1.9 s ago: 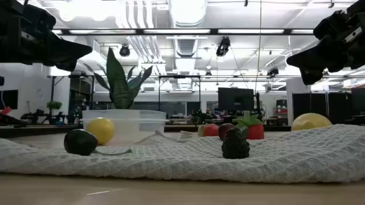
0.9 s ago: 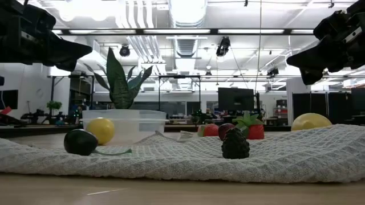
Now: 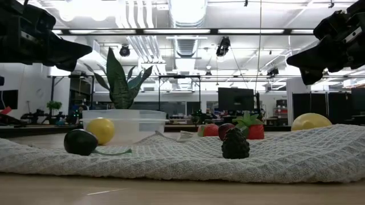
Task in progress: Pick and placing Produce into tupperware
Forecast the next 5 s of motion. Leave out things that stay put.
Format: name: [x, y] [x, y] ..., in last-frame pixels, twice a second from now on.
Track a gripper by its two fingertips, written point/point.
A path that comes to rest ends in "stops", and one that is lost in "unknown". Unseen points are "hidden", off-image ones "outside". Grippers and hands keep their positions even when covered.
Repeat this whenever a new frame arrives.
robot's left gripper: [87, 59]/[87, 59] [87, 59]/[87, 59] [87, 59]/[87, 59] [87, 58]/[87, 58] [87, 58]/[87, 58] [87, 58]/[87, 58] [90, 41]/[90, 40] [101, 36]/[98, 32] [103, 40]/[100, 36] [103, 40]/[100, 37] [103, 43]/[99, 40]
robot's right gripper: [287, 62]/[287, 62] [287, 62]/[287, 62] [287, 62]/[287, 62] [286, 61]/[286, 61] [286, 60]/[286, 60] [283, 55]/[283, 55] [278, 38]/[275, 41] [247, 47]/[248, 50] [213, 90]/[219, 86] [200, 116]/[207, 114] [196, 135]/[203, 131]

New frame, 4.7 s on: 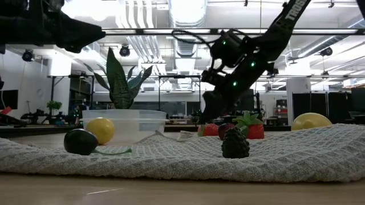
small pinkish-red fruit: [205, 132] [205, 132] [205, 132] [205, 131] [205, 131] [205, 131] [187, 112] [169, 92] [153, 92] [147, 107] [145, 121]
robot's right gripper: [200, 125]/[206, 122] [196, 136]/[203, 132] [201, 136]/[207, 132] [200, 136]/[205, 132] [202, 135]/[204, 133] [201, 134]/[203, 132] [180, 104]/[182, 104] [159, 81]/[161, 81] [145, 94]/[148, 94] [142, 114]/[144, 114] [142, 114]/[145, 113]

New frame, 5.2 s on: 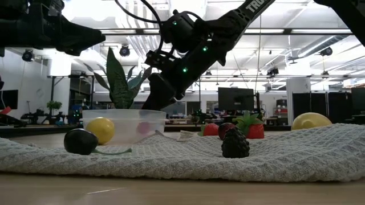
robot's left gripper: [103, 46]/[99, 43] [103, 46]/[99, 43] [102, 41]/[99, 38] [102, 40]/[99, 36] [102, 38]/[99, 34] [102, 35]/[99, 31] [102, 36]/[99, 32] [102, 37]/[100, 33] stops
robot's right gripper: [142, 114]/[146, 113] [144, 98]/[148, 97] [175, 71]/[177, 73] [214, 53]/[214, 56] [265, 17]/[258, 25] outside [321, 6]/[280, 26] [320, 31]/[279, 42] [318, 66]/[280, 71] [325, 88]/[282, 93] [337, 126]/[293, 123]

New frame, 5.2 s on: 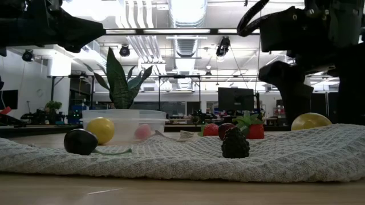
large yellow lemon: [312, 128] [312, 128] [313, 127] [314, 127] [311, 123] [294, 104] [257, 64] [229, 37] [214, 33] [200, 30] [189, 35]
robot's right gripper: [338, 134]/[293, 129] [340, 139]/[295, 133] [333, 136]/[295, 132] [329, 136]/[299, 132] [329, 136]/[298, 132] [316, 117]/[287, 115] [272, 63]/[251, 65] [221, 28]/[214, 28] [201, 31]/[199, 30] [200, 31]/[198, 30] [189, 38]/[189, 39]

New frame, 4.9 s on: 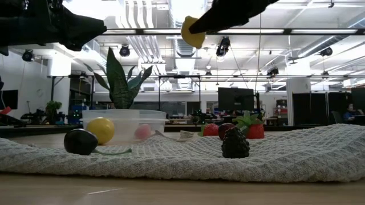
large yellow lemon: [193, 32] [171, 47] [151, 76] [141, 101] [145, 107] [148, 112] [145, 119] [143, 125] [149, 126] [152, 126] [153, 126]
robot's right gripper: [191, 34]/[190, 35] [168, 45]/[170, 47] [140, 71]/[143, 70] [138, 104]/[140, 100] [142, 108]/[143, 105] [147, 112]/[147, 108] [146, 112]/[147, 108] [146, 112]/[147, 108] [146, 112]/[147, 108] [149, 70]/[151, 71] [189, 13]/[184, 22]

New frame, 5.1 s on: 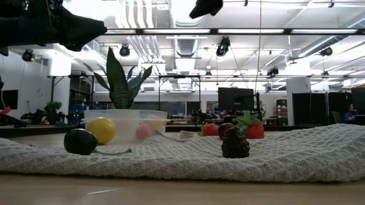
robot's right gripper: [198, 7]/[192, 17] [232, 3]/[220, 16] [247, 34]/[232, 44] [241, 59]/[228, 68] [239, 72]/[226, 79] [241, 101]/[226, 105] [248, 110]/[233, 115] [245, 112]/[231, 116] [248, 135]/[233, 136] [247, 128]/[233, 130] [245, 127]/[233, 128]

